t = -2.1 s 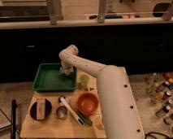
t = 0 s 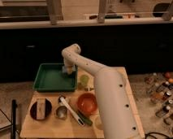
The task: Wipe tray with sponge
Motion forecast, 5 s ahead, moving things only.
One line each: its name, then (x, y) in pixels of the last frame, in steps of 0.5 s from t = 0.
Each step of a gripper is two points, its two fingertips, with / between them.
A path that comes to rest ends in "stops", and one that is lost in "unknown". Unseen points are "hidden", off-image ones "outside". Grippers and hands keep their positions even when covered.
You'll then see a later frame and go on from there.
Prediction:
blue-grey sponge: (69, 69) (68, 72) (63, 79) (63, 79) (64, 79) (65, 79) (64, 75) (61, 78) (64, 79) (64, 74) (58, 78)
robot's right gripper: (68, 70)/(67, 69) (67, 73)/(66, 71) (61, 78)/(61, 76) (62, 79)/(62, 78) (63, 79)/(63, 78) (64, 79)/(63, 78) (62, 75)/(62, 74) (59, 81)/(58, 80) (63, 80)/(62, 79) (63, 75)/(62, 74) (57, 78)/(57, 77)

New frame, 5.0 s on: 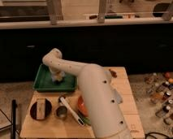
blue-grey sponge: (58, 78) (63, 79) (65, 74) (59, 76) (61, 81) (64, 80) stops
robot's right gripper: (57, 78)/(57, 77) (62, 80)/(62, 79) (64, 75)/(63, 74) (58, 77)/(57, 76) (60, 82)/(59, 81) (62, 80)/(61, 79) (63, 79)/(62, 78) stops

